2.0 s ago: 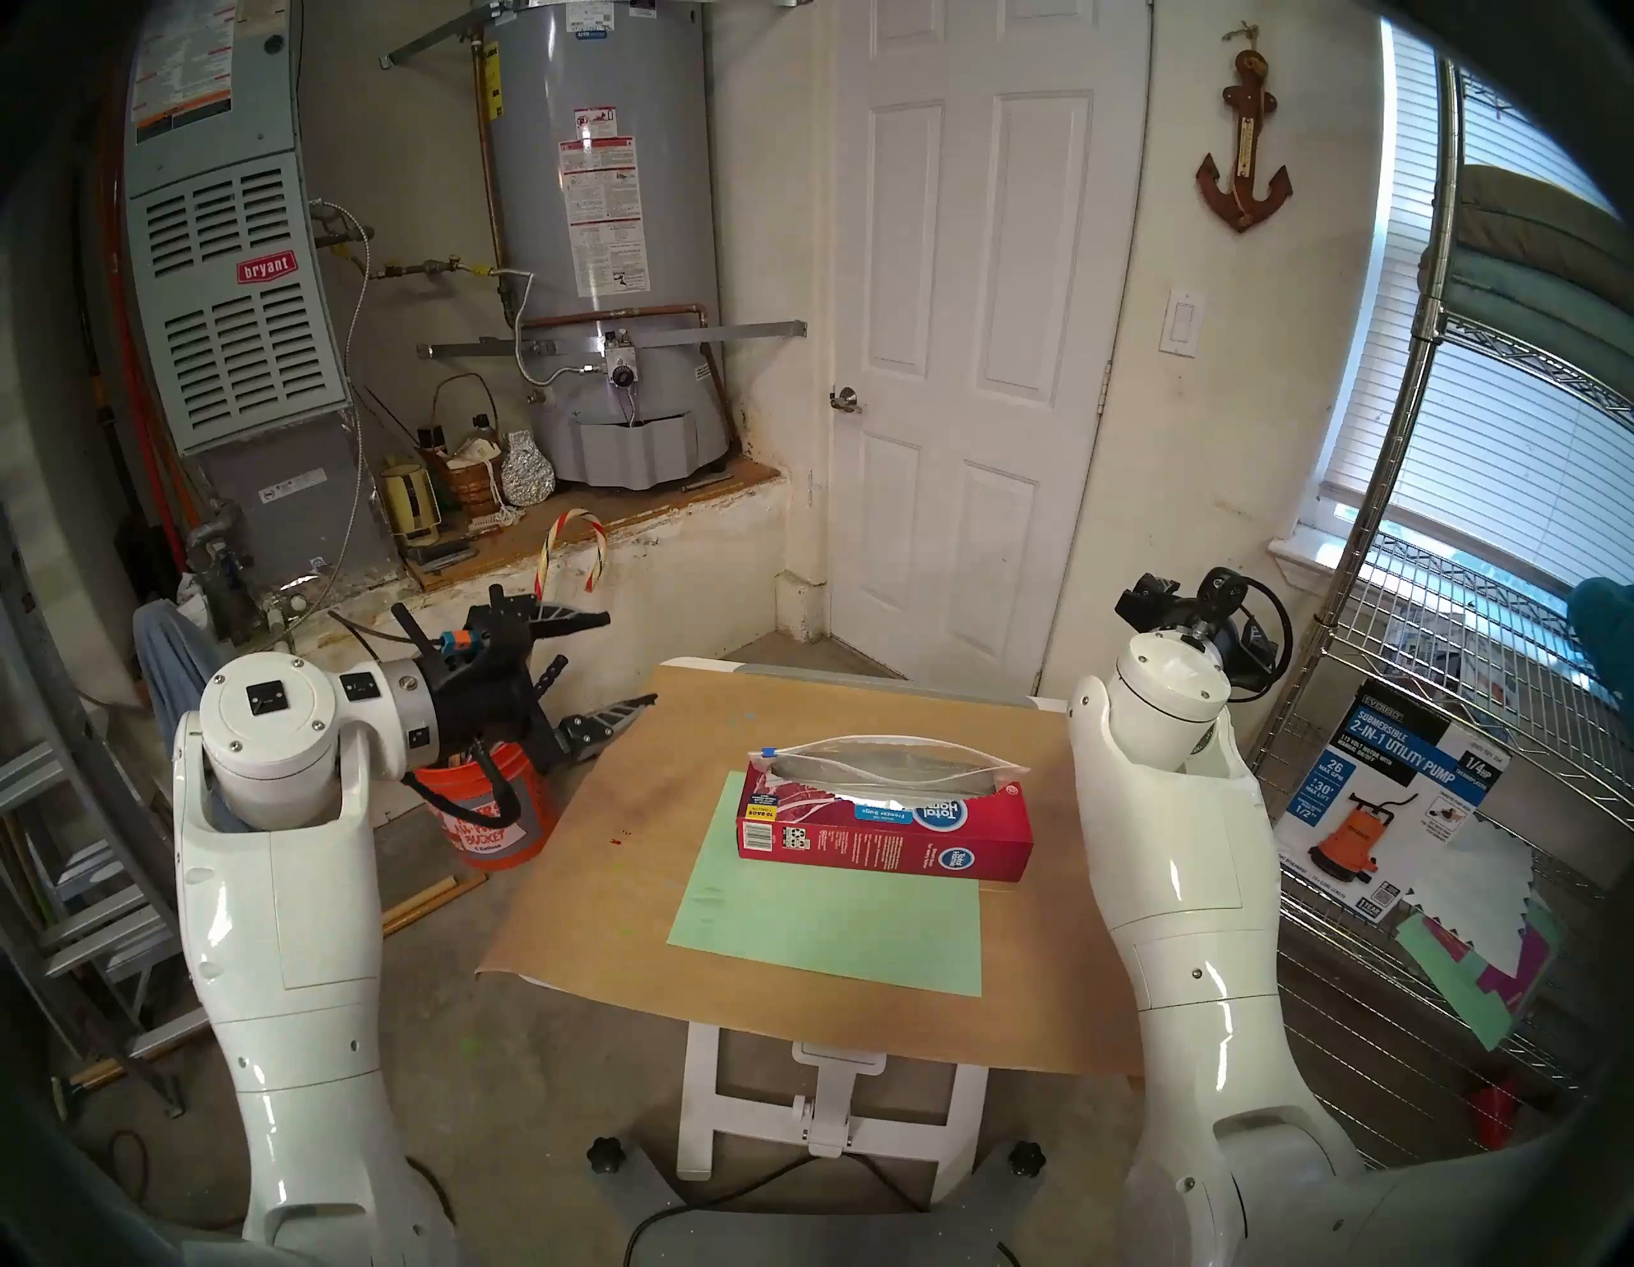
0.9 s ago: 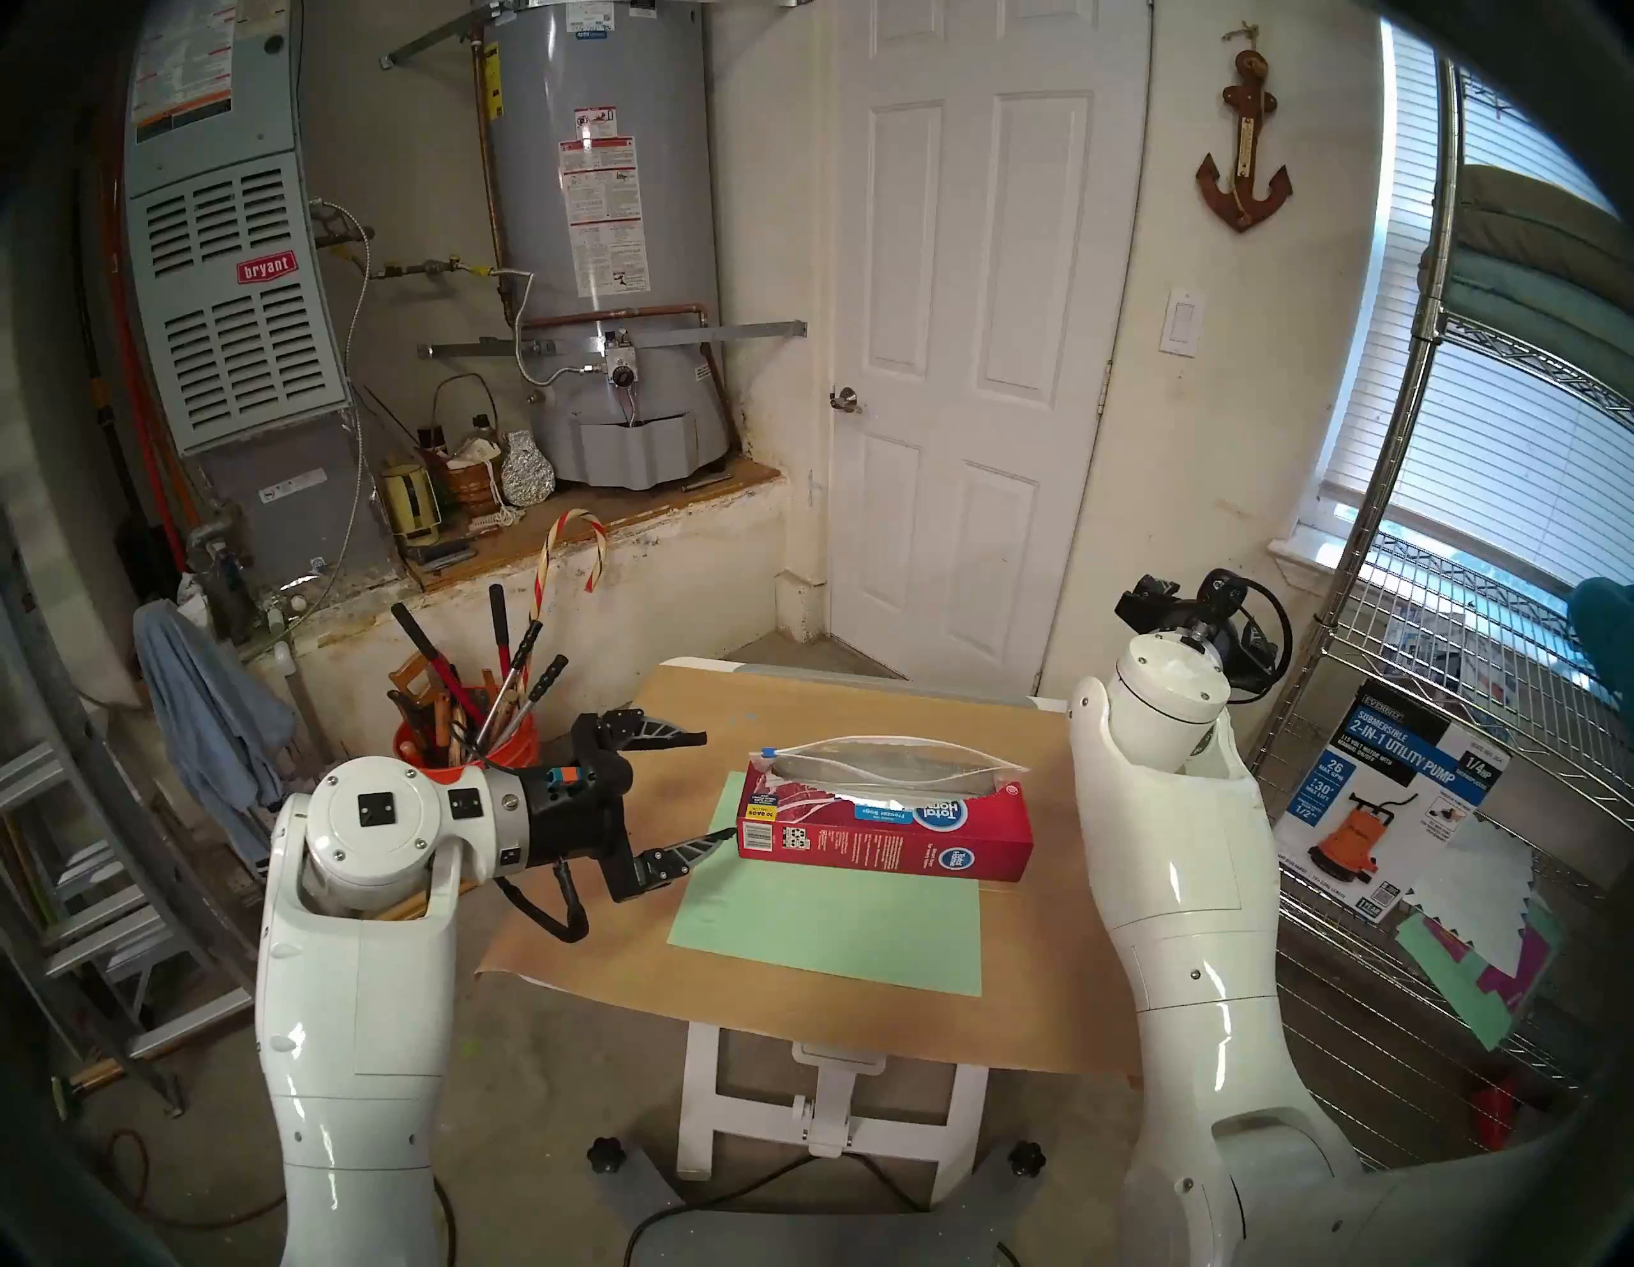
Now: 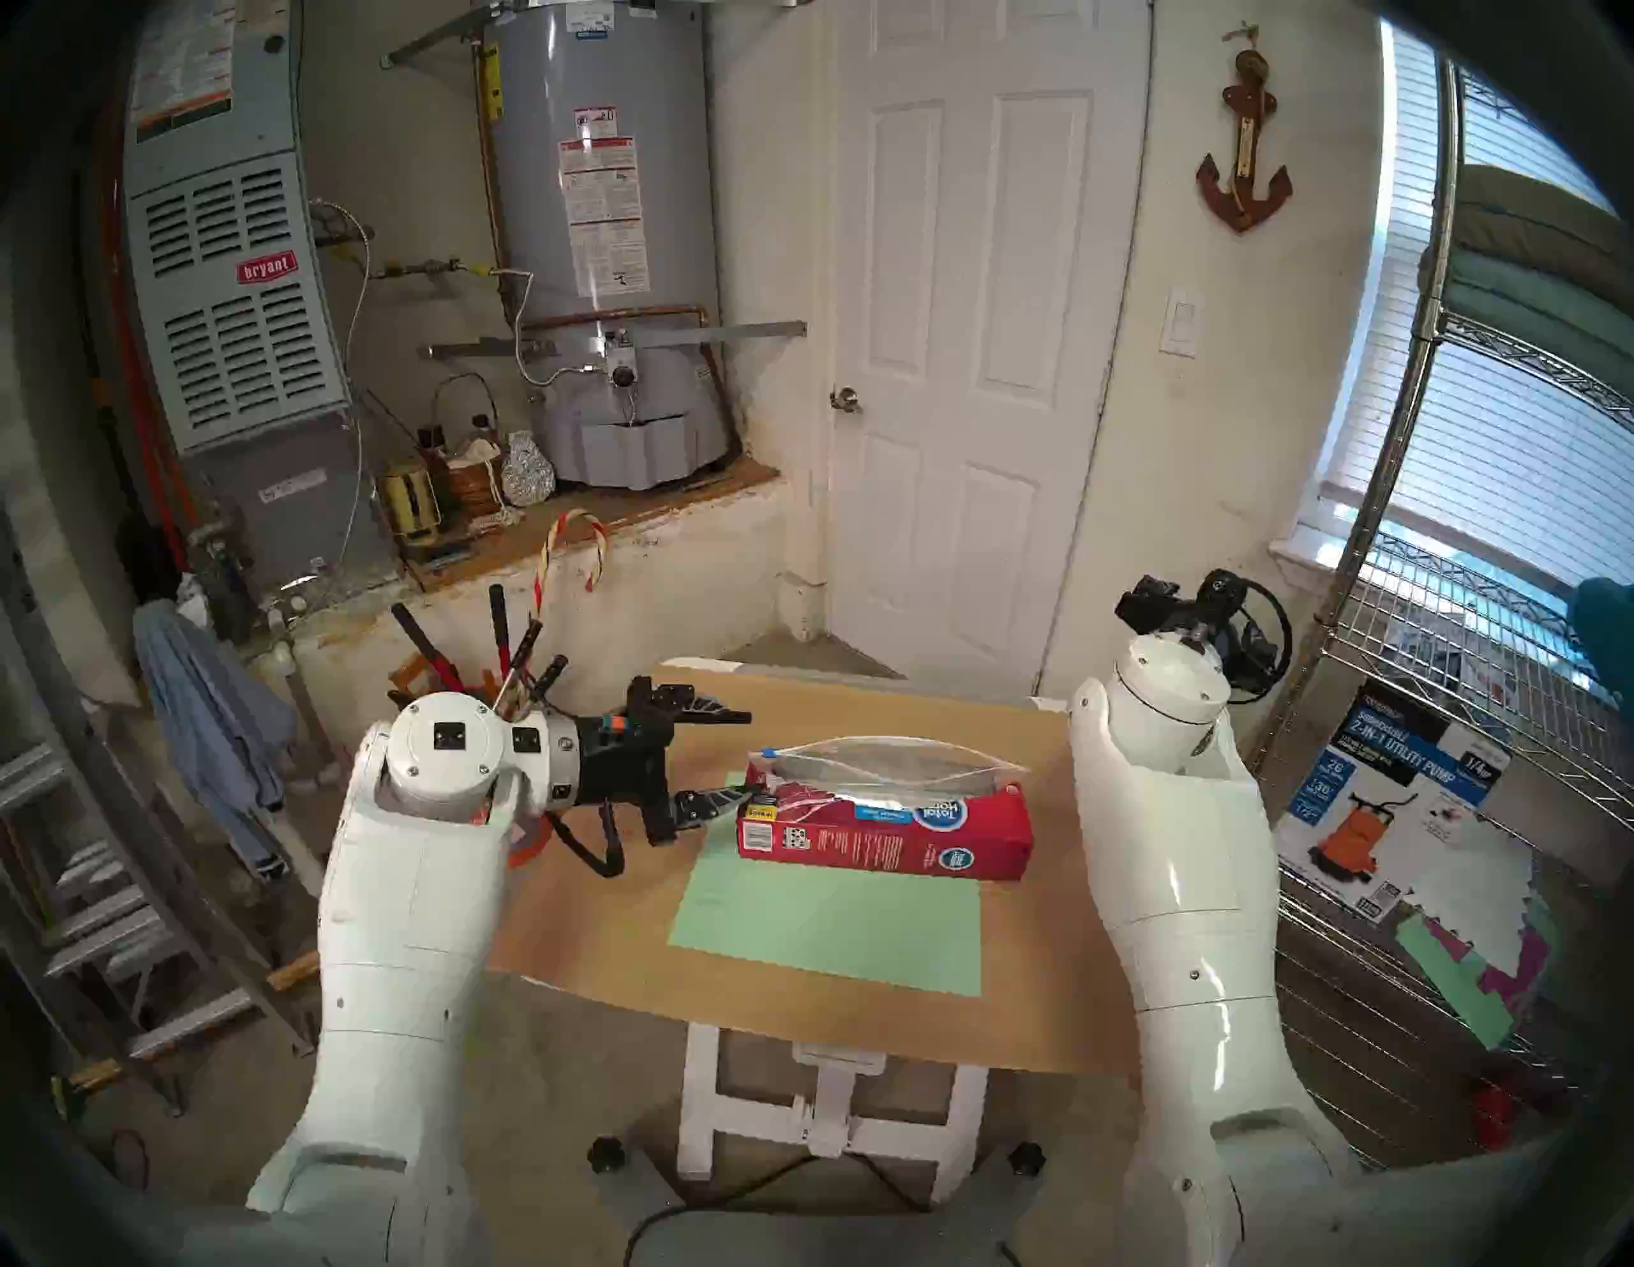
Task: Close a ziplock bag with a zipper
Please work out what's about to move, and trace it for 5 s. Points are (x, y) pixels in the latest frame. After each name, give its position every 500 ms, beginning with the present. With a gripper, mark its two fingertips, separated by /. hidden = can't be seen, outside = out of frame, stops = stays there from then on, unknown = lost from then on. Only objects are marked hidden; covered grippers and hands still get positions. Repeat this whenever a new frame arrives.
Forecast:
robot's left gripper: (743, 722)/(757, 785) (748, 726)/(755, 760) (755, 726)/(760, 753) (760, 736)/(762, 750) (756, 730)/(757, 733) stops
robot's right gripper: (1249, 627)/(1179, 589) (1249, 627)/(1179, 589) (1249, 627)/(1179, 589) (1249, 627)/(1179, 589) (1216, 604)/(1145, 571) (1034, 564)/(958, 557) (916, 607)/(847, 629) (870, 637)/(807, 679) (839, 633)/(786, 684) (789, 670)/(750, 740) (782, 684)/(749, 757)

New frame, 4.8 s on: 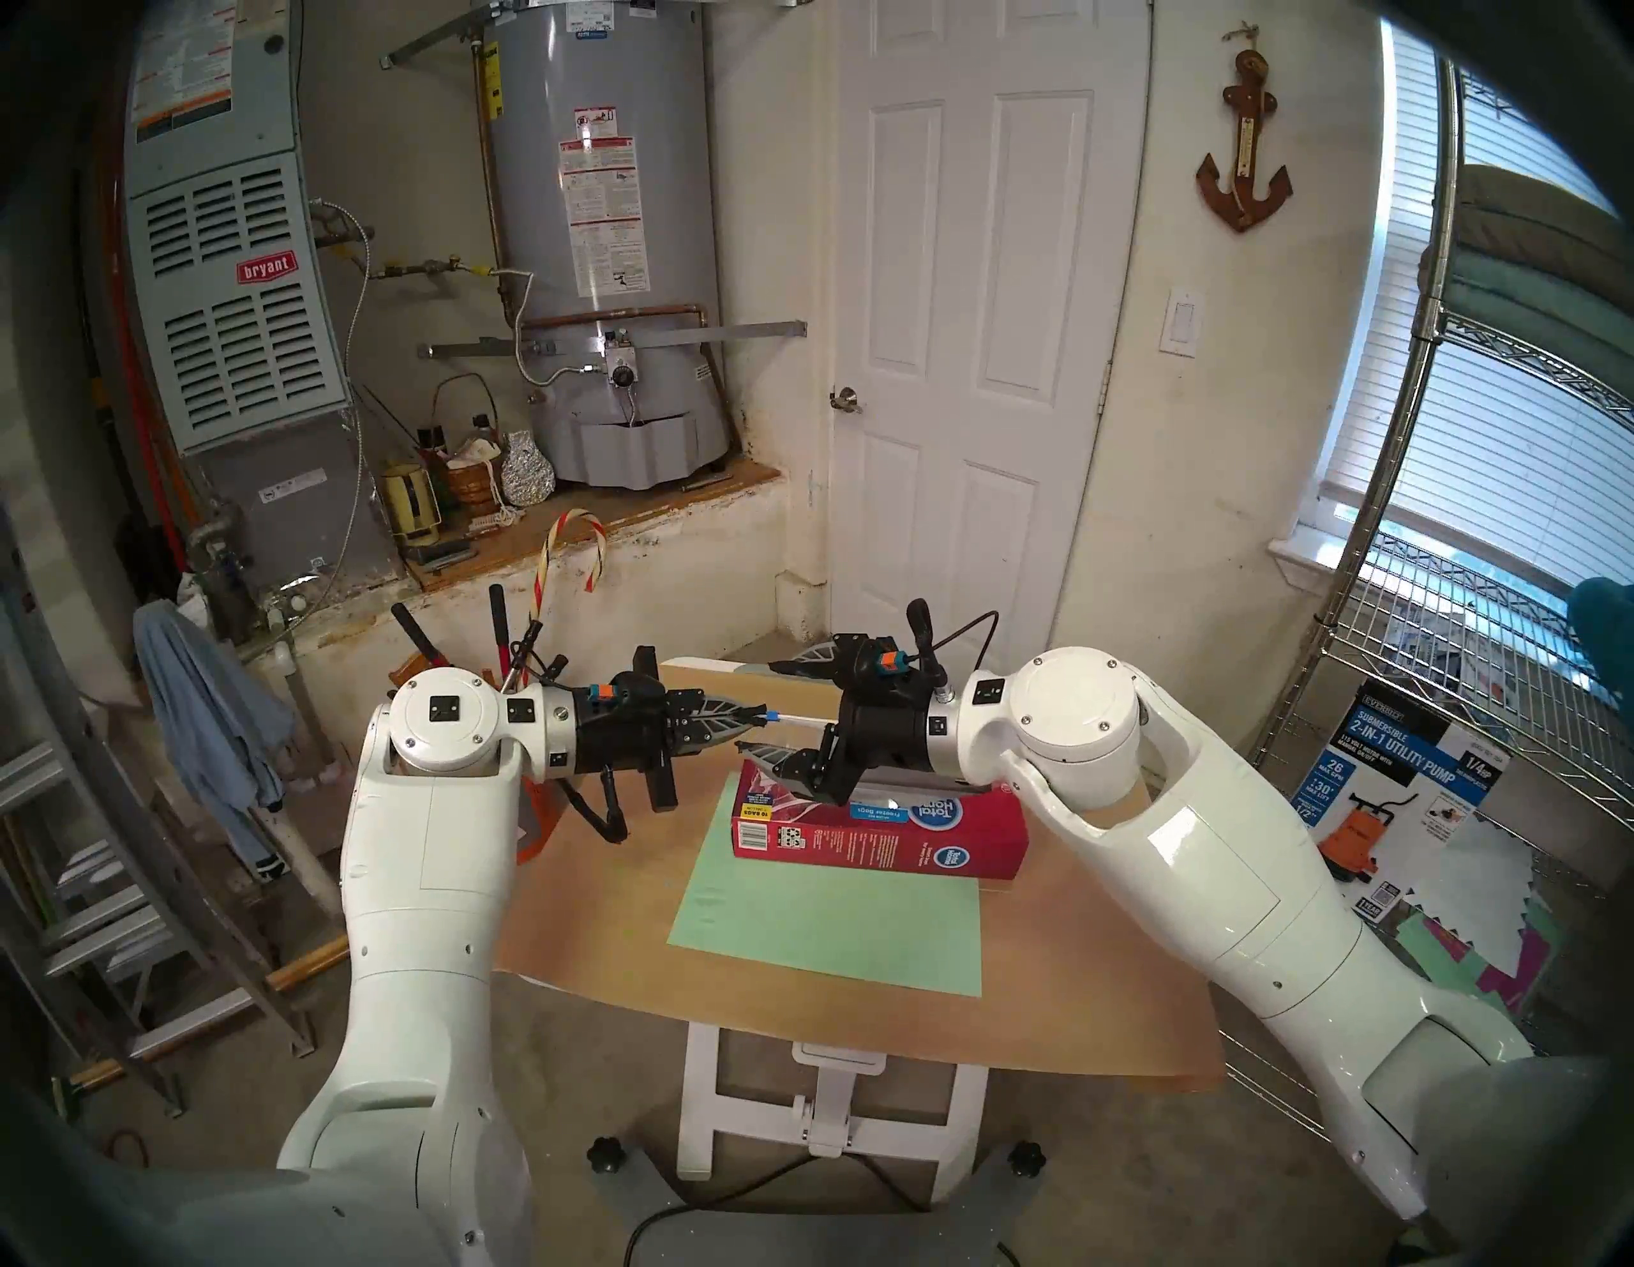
robot's right gripper: (778, 673)/(743, 747) (796, 689)/(762, 759) (786, 686)/(755, 750) (781, 694)/(757, 742) (771, 702)/(754, 735) (767, 708)/(753, 736) (766, 706)/(752, 731) (763, 706)/(750, 729) (761, 712)/(755, 722) (759, 714)/(758, 716) (776, 717)/(774, 719)

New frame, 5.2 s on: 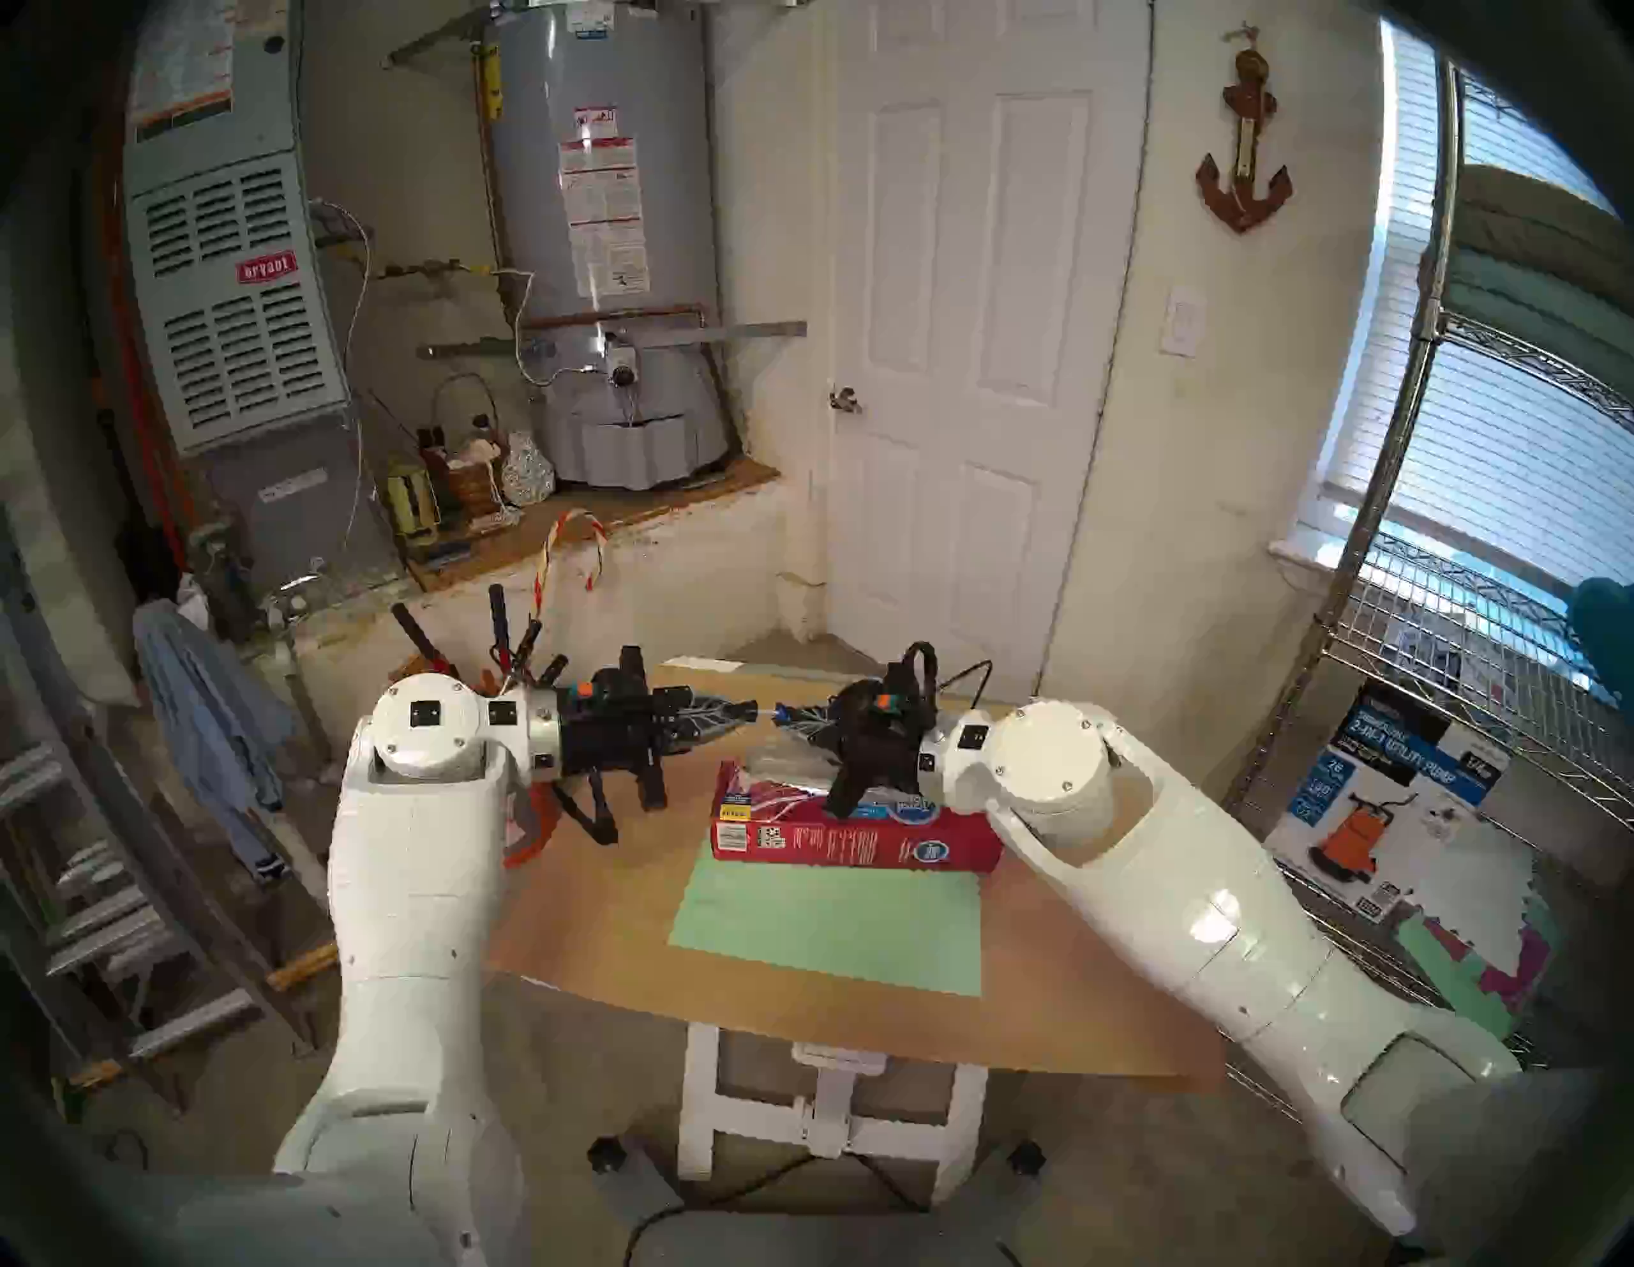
clear ziplock bag: (860, 756) (887, 754) stops
red cardboard box: (855, 817) (881, 815) stops
robot's left gripper: (747, 713)/(748, 716) (731, 717)/(731, 720) (723, 714)/(724, 717) (756, 667)/(769, 745) (770, 685)/(776, 738) (783, 689)/(787, 718) (789, 691)/(792, 731) stops
robot's right gripper: (784, 719)/(782, 722) (818, 718)/(817, 720) (851, 716)/(849, 718) (833, 719)/(831, 722) stops

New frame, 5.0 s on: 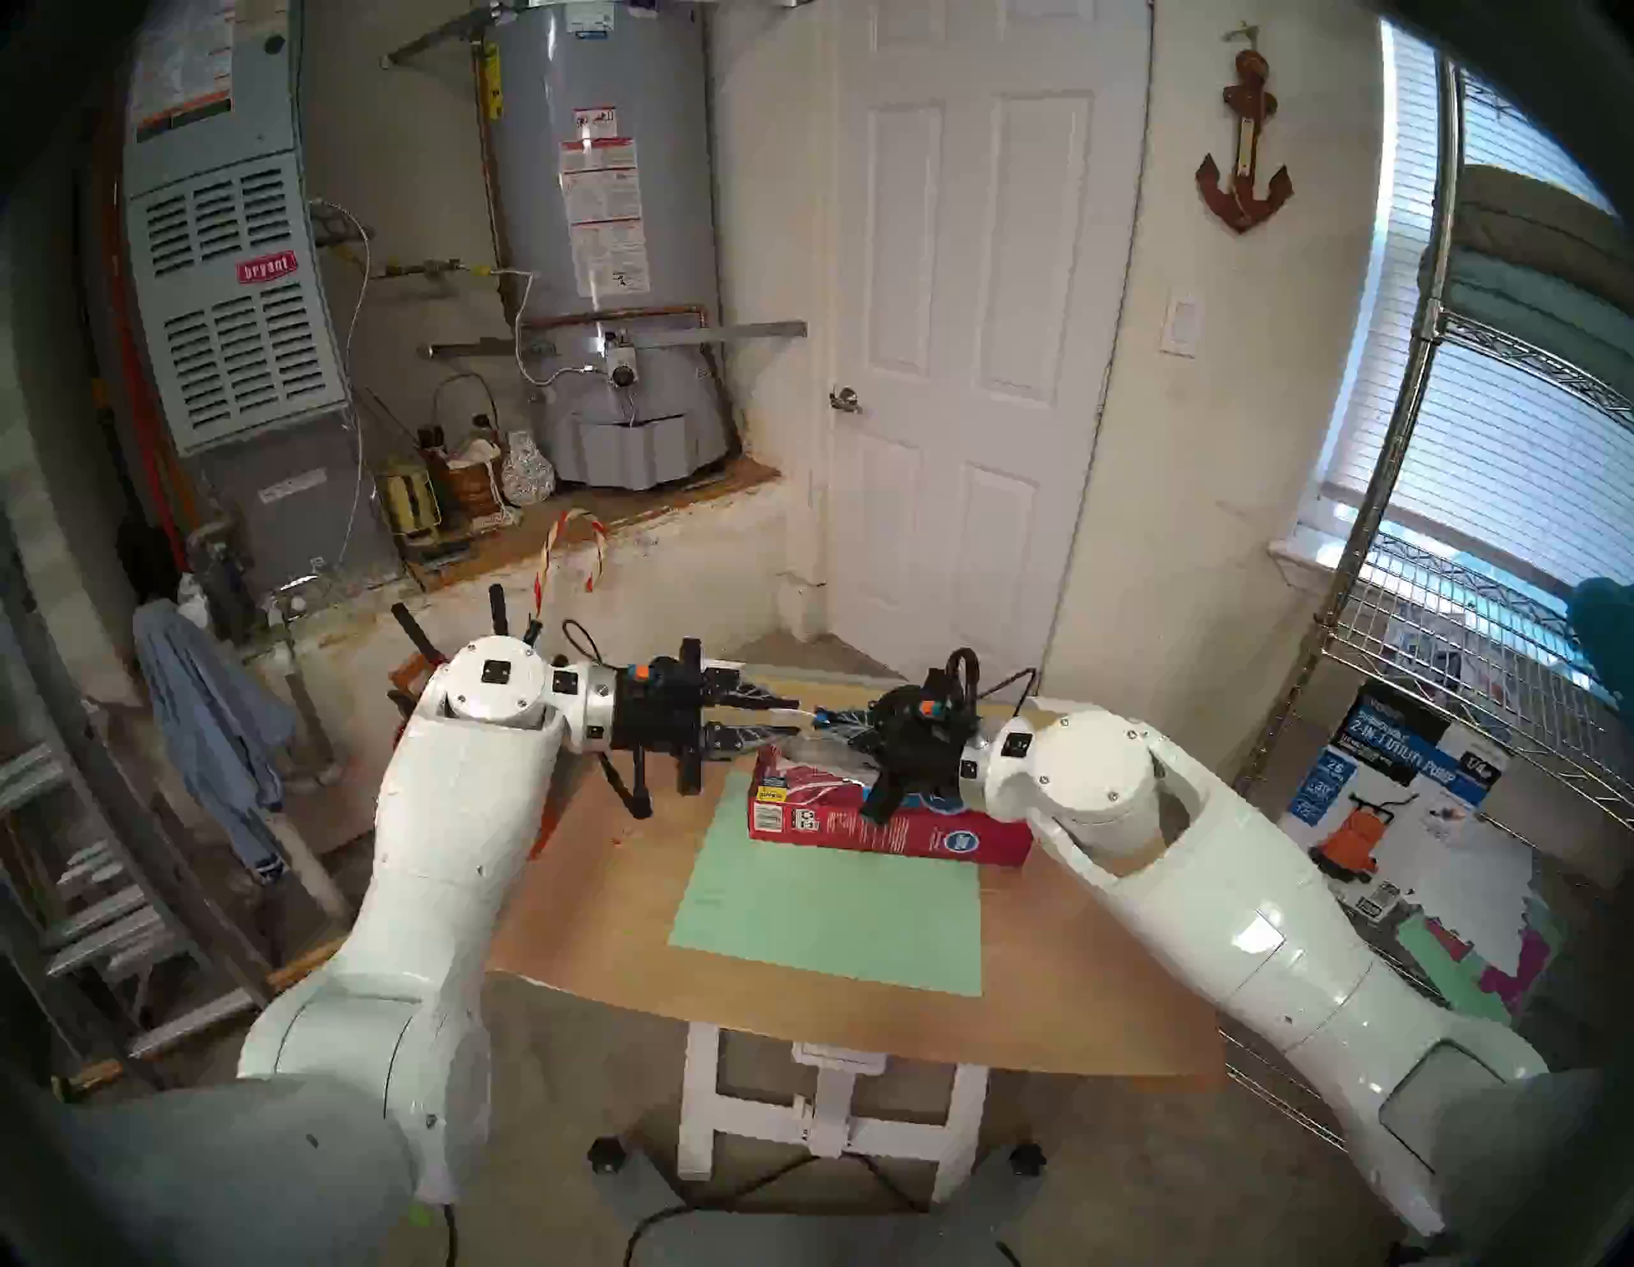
clear ziplock bag: (894, 748) (894, 748) (894, 748) (892, 750) (886, 751) (871, 746) (855, 736) (854, 737) (853, 738) (847, 737) (839, 736)
red cardboard box: (888, 807) (888, 807) (888, 807) (888, 807) (883, 805) (871, 799) (858, 789) (857, 789) (856, 789) (849, 789) (842, 789)
robot's left gripper: (789, 703)/(792, 738) (792, 698)/(795, 726) (792, 707)/(793, 718) (791, 711)/(792, 714) (780, 712)/(780, 714) (765, 707)/(766, 709) (751, 702)/(752, 705) (745, 700)/(745, 703) (742, 701)/(742, 704) (744, 704)/(744, 706) (728, 700)/(729, 703)
robot's right gripper: (822, 723)/(821, 725) (821, 723)/(820, 725) (822, 721)/(821, 723) (822, 721)/(821, 724) (832, 723)/(831, 725) (860, 721)/(859, 724) (902, 713)/(901, 715) (941, 700)/(939, 702) (975, 711)/(974, 714) (995, 729)/(994, 731) (1038, 728)/(1030, 742)

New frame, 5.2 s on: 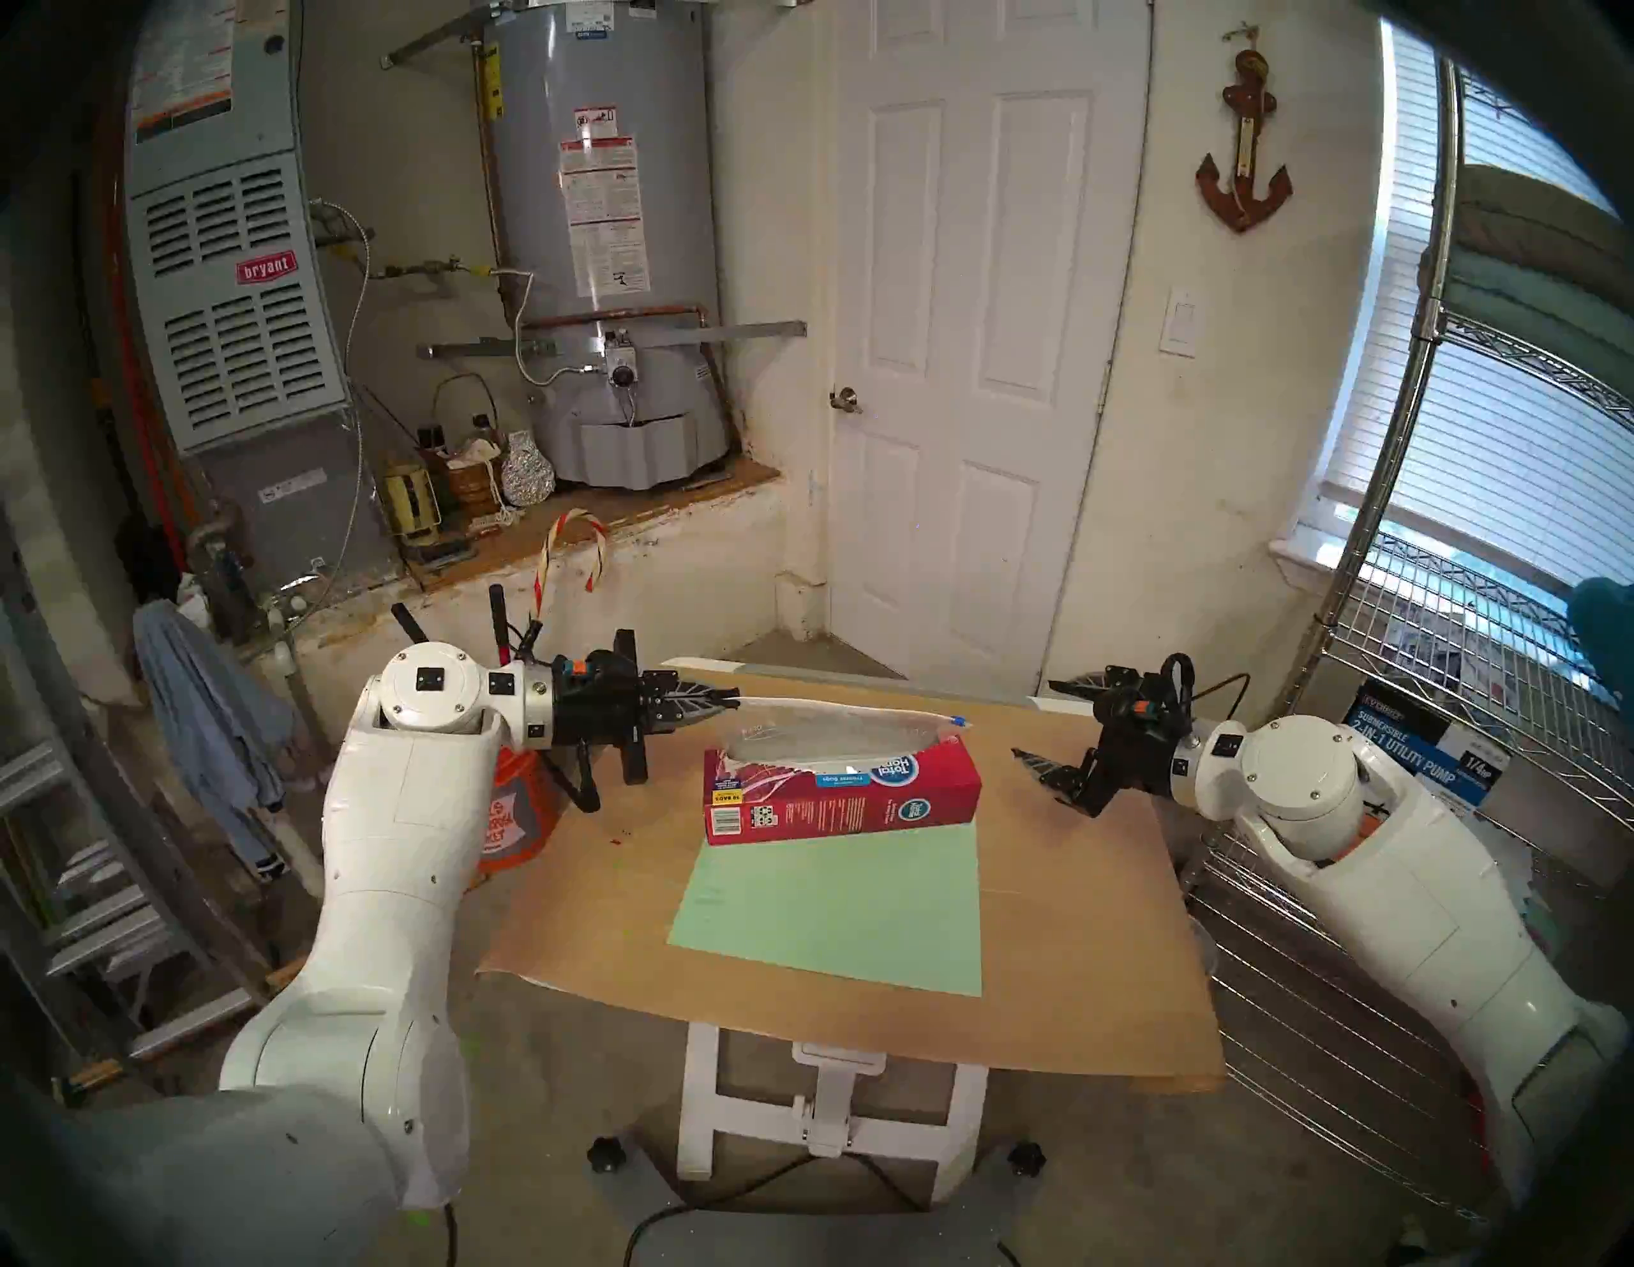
robot's left gripper: (729, 700)/(729, 703) (751, 701)/(751, 703) (768, 697)/(768, 700) (764, 639)/(780, 711) (723, 521)/(761, 581) (738, 487)/(783, 537) (717, 473)/(771, 509) (688, 482)/(748, 515) (682, 511)/(742, 547) stops
robot's right gripper: (1056, 692)/(1019, 753) (1122, 593)/(1062, 625) (1143, 589)/(1077, 594) (1157, 603)/(1091, 588) (1168, 611)/(1102, 586) (1188, 611)/(1123, 581) (1239, 618)/(1175, 579) (1288, 640)/(1228, 594) (1321, 627)/(1260, 577) stops

